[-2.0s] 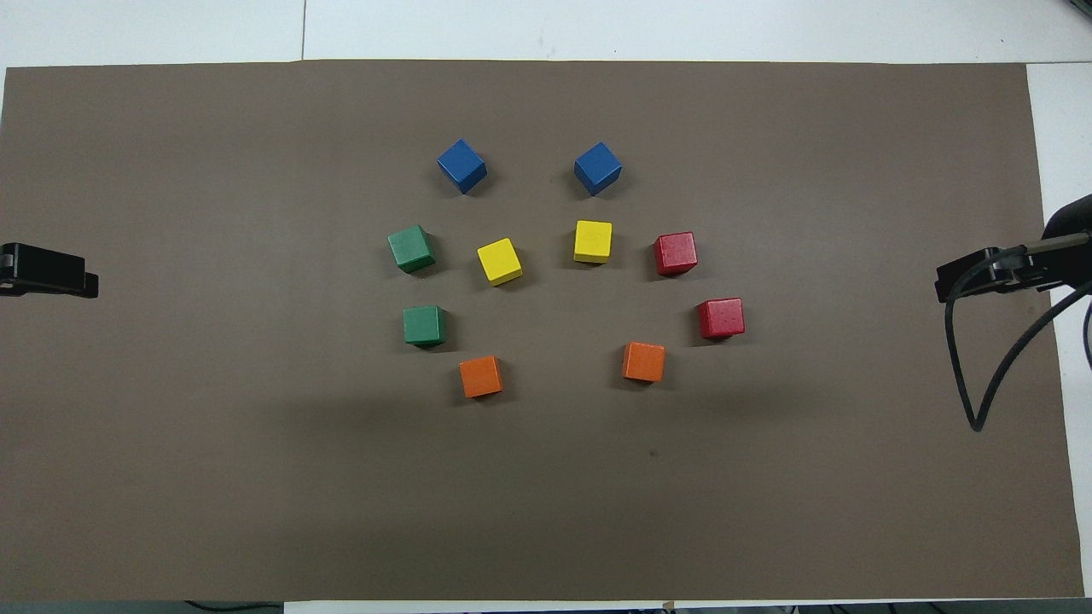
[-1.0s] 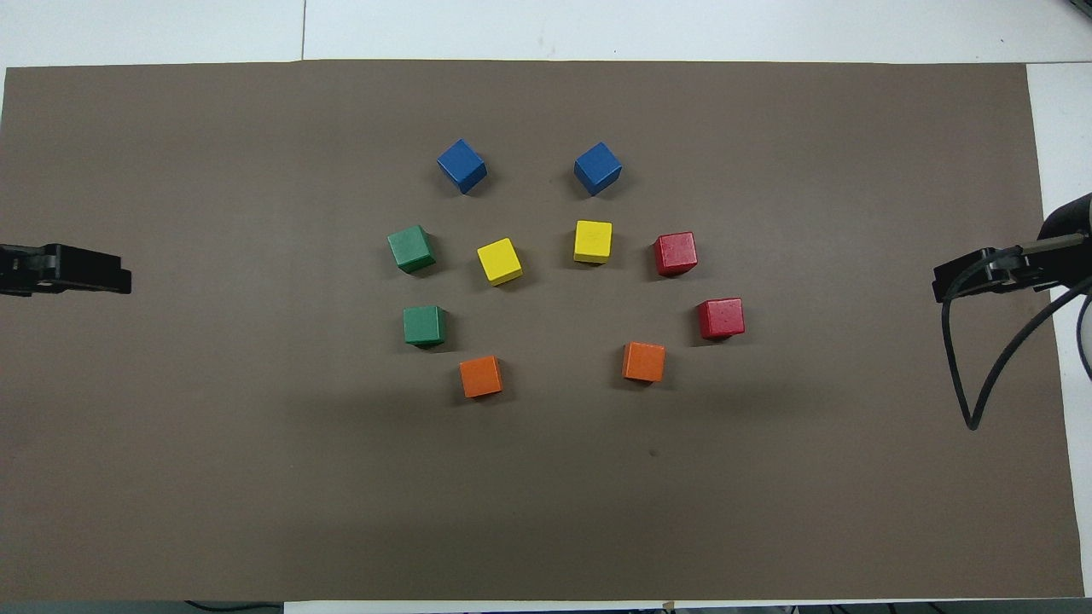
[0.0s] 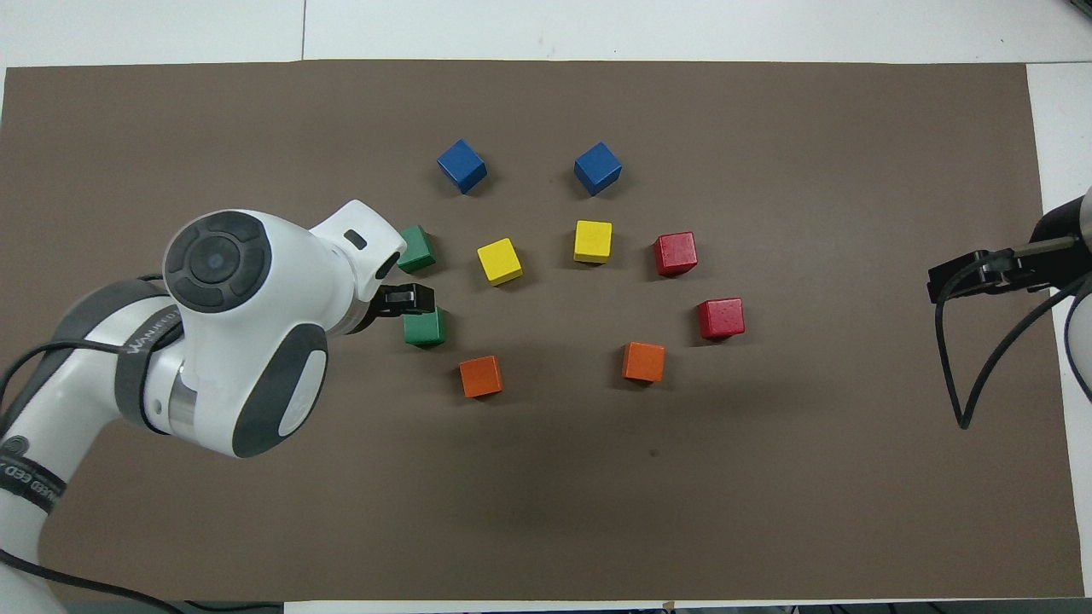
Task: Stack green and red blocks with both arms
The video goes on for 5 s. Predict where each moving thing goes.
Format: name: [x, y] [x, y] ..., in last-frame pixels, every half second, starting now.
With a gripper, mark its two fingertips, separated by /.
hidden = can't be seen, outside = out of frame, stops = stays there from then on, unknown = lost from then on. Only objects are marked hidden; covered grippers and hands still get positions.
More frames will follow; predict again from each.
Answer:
green block: [423, 326] [423, 326] [423, 326] [423, 326] [423, 326] [390, 300] [195, 305] [137, 323] [154, 331] stops
red block: [722, 319] [722, 319] [722, 319] [722, 319] [722, 319] [728, 319] [831, 280] [868, 271] stops
robot's left gripper: [415, 303]/[347, 308] [437, 318]/[373, 325] [449, 315]/[390, 325] [455, 315]/[399, 324] [445, 317]/[412, 322] [408, 290]/[374, 297] [205, 285]/[167, 290] [151, 318]/[115, 323] [175, 326]/[140, 329] [179, 326]/[145, 327] [177, 319]/[125, 317]
robot's right gripper: [1029, 282]/[938, 293] [904, 276]/[819, 280] [803, 288]/[732, 291] [758, 291]/[695, 294] [747, 299]/[687, 302] [739, 307]/[705, 308] [866, 240]/[827, 246] [883, 255]/[846, 257] [881, 258]/[846, 259] stops

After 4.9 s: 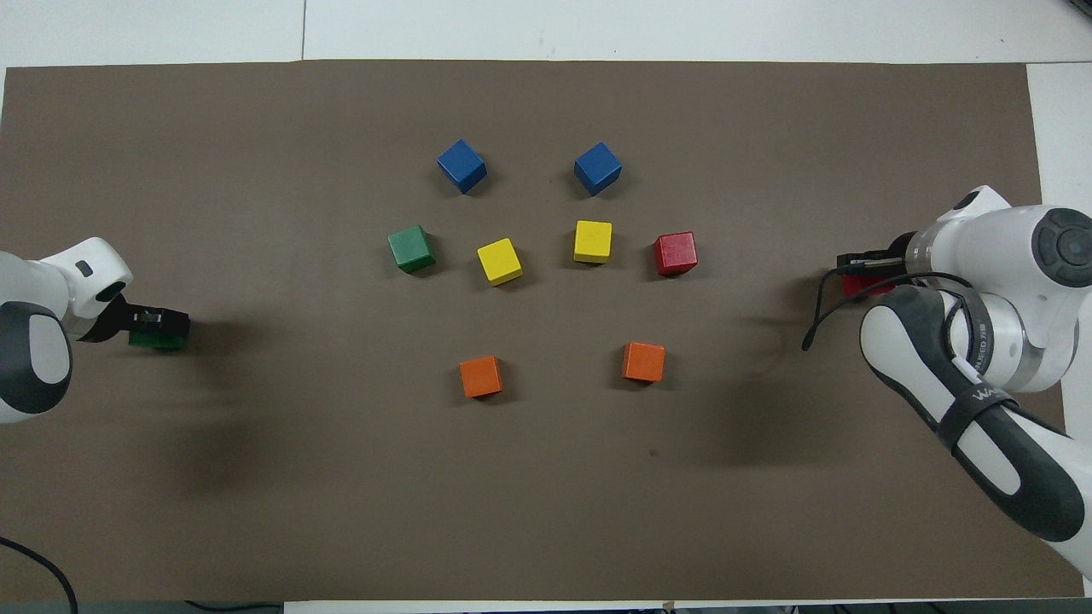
green block: [411, 249] [411, 249] [411, 249] [411, 249] [411, 249] [411, 249] [411, 249] [385, 243] [208, 242] [96, 282] [115, 311]
red block: [676, 254] [676, 254] [676, 254] [676, 254] [676, 254] [676, 254] [676, 254] [677, 255] [713, 256] [876, 252] [922, 261]
robot's left gripper: [180, 323]/[134, 321] [151, 261]/[83, 255] [308, 208]/[239, 226] [379, 200]/[321, 228] [413, 200]/[361, 230] [435, 226]/[384, 254] [427, 239]/[397, 255] [412, 226]/[381, 243] [231, 234]/[189, 241] [104, 280]/[63, 278] [139, 309]/[101, 308]
robot's right gripper: [880, 264]/[845, 265] [886, 265]/[850, 266] [900, 264]/[840, 266] [937, 241]/[868, 247] [803, 222]/[729, 222] [747, 230]/[682, 226] [707, 250]/[646, 248] [700, 252]/[645, 252] [714, 255]/[679, 255] [933, 253]/[890, 257] [945, 263]/[905, 264]

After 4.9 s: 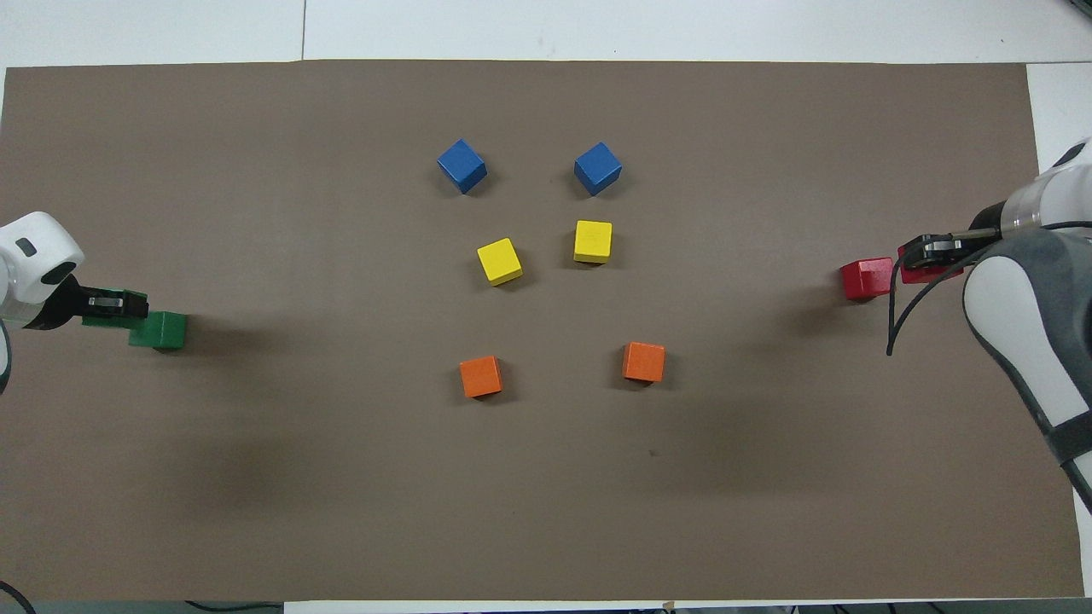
red block: [928, 261] [908, 262] [894, 264] [887, 267] stops
robot's left gripper: [136, 307]/[98, 306] [147, 316]/[110, 315] [149, 322]/[112, 321] [157, 324]/[102, 321] [145, 312]/[80, 306] [71, 274]/outside [60, 265]/outside [47, 264]/outside [77, 268]/outside [80, 276]/outside [75, 278]/outside
robot's right gripper: [950, 260]/[910, 261] [930, 262]/[892, 263] [910, 263]/[873, 265] [903, 265]/[867, 268] [903, 268]/[866, 271] [904, 268]/[868, 271] [904, 268]/[868, 271] [912, 268]/[863, 272] [921, 267]/[858, 272] [975, 249]/[900, 258] [1033, 286]/[946, 297]

